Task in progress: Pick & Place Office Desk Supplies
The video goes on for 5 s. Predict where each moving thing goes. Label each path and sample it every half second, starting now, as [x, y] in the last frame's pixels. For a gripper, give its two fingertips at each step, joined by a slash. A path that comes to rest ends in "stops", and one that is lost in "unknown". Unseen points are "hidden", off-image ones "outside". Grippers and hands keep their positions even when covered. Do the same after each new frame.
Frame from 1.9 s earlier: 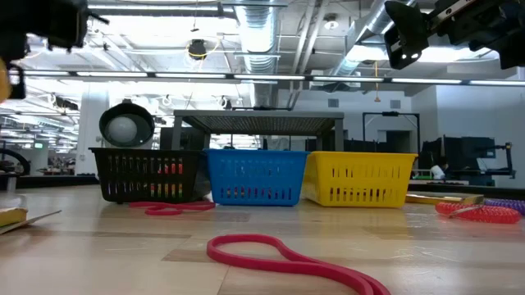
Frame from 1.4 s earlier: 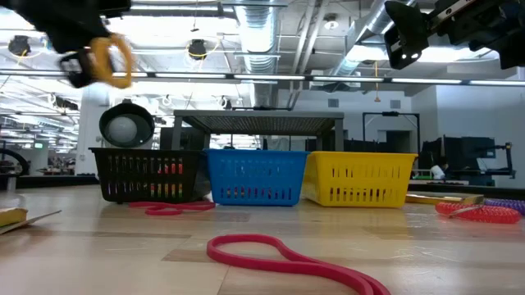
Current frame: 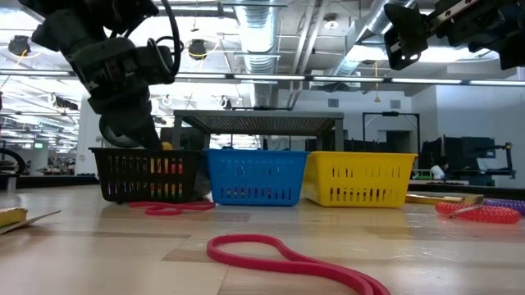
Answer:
yellow-handled scissors: [163, 162] [163, 168] [162, 175] stops
robot's left gripper: [161, 150]/[161, 149] [161, 153]/[161, 151] [175, 142]/[172, 128] [211, 64]/[193, 32] [212, 60]/[194, 30] [226, 24]/outside [229, 5]/outside [229, 15]/outside [228, 20]/outside [201, 42]/[173, 6] [176, 125]/[146, 106]
robot's right gripper: outside/[386, 9] outside/[386, 9] outside/[387, 16] outside/[385, 19] [414, 0]/[374, 32] [388, 17]/[358, 43] [377, 25]/[351, 48] [378, 26]/[351, 48] outside/[358, 31] outside/[336, 19] outside/[306, 28]

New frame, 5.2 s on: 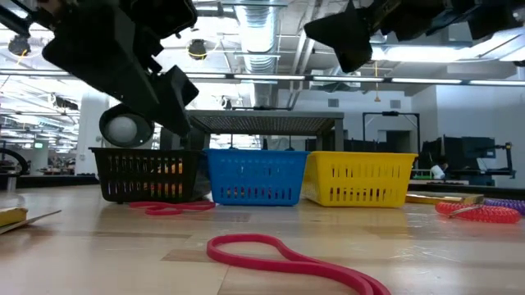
robot's left gripper: [186, 130]/[157, 112] [182, 163]/[154, 154] [182, 170]/[156, 167] [180, 165]/[152, 161] [192, 151]/[164, 149] [195, 178]/[165, 182] [185, 178]/[161, 182] [182, 200]/[158, 204] [175, 210]/[155, 214] [168, 212]/[160, 214] [166, 205]/[166, 205]
robot's right gripper: outside/[309, 30] outside/[312, 39] [344, 0]/[310, 40] [345, 3]/[311, 42] [341, 6]/[309, 44] [344, 7]/[311, 45] [347, 1]/[312, 41] stops

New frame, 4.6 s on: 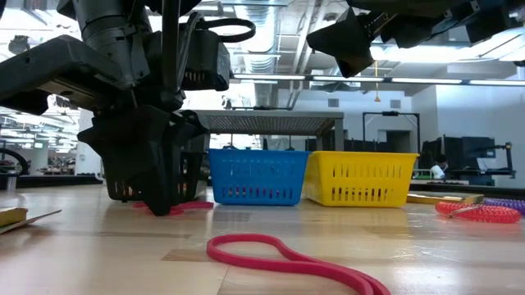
red rubber band: [171, 207] [169, 202] [181, 138] [196, 59] [210, 37] [220, 40] [230, 38] [248, 41] [282, 38] [325, 28] [359, 25]
robot's left gripper: [167, 212]/[162, 214] [169, 197]/[169, 197] [188, 85]/[188, 85] outside [225, 1]/[225, 1] [227, 4]/[227, 4] [228, 5]/[228, 5] [239, 2]/outside [251, 11]/outside outside outside
robot's right gripper: [347, 0]/[311, 41] [347, 0]/[311, 41] outside/[310, 36] outside/[286, 12] outside/[232, 25] [246, 0]/[234, 36] [240, 17]/[238, 23] [239, 21]/[238, 22] [243, 14]/[243, 14] [307, 5]/[307, 5] outside

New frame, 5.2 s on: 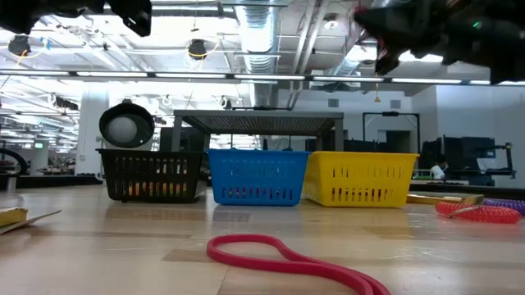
red rubber band: [367, 29] [314, 77] [269, 117] [264, 135] [268, 143] [264, 158] [259, 173] [257, 183] [257, 185] [256, 187] [255, 188]
robot's right gripper: [353, 17]/[353, 17] [295, 66]/[295, 66] [252, 105]/[252, 105] [252, 127]/[252, 127] [256, 137]/[256, 137] [257, 139]/[257, 139] [236, 180]/[236, 181] [234, 164]/[234, 168] [239, 147]/[238, 157] [248, 148]/[246, 149] [259, 151]/[256, 148]

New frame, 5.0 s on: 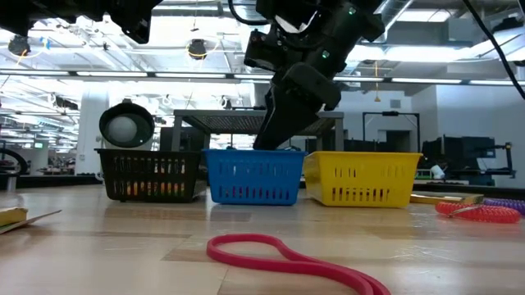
robot's right gripper: [259, 151]/[256, 148] [280, 40]/[273, 52] outside outside outside [306, 76]/[278, 107] [277, 126]/[255, 139] [252, 175]/[237, 175] [252, 207]/[236, 199] [258, 243]/[240, 228] [260, 247]/[251, 240]

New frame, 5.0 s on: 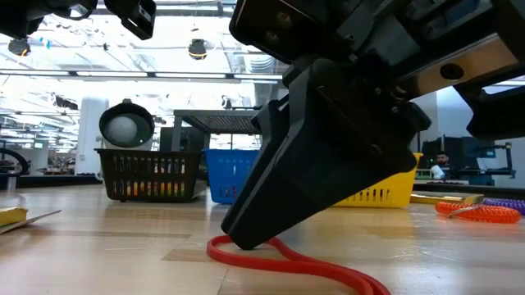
red rubber band: [297, 265] [304, 270] [305, 253] [273, 227] [254, 164] [269, 60] [265, 6] [271, 4] hidden [275, 84] [256, 117]
robot's right gripper: [260, 247]/[251, 240] [258, 243]/[257, 243] [261, 205]/[261, 205] [258, 135]/[258, 135] [269, 60]/[269, 60] outside outside outside outside [270, 35]/[270, 35] [257, 75]/[257, 75]

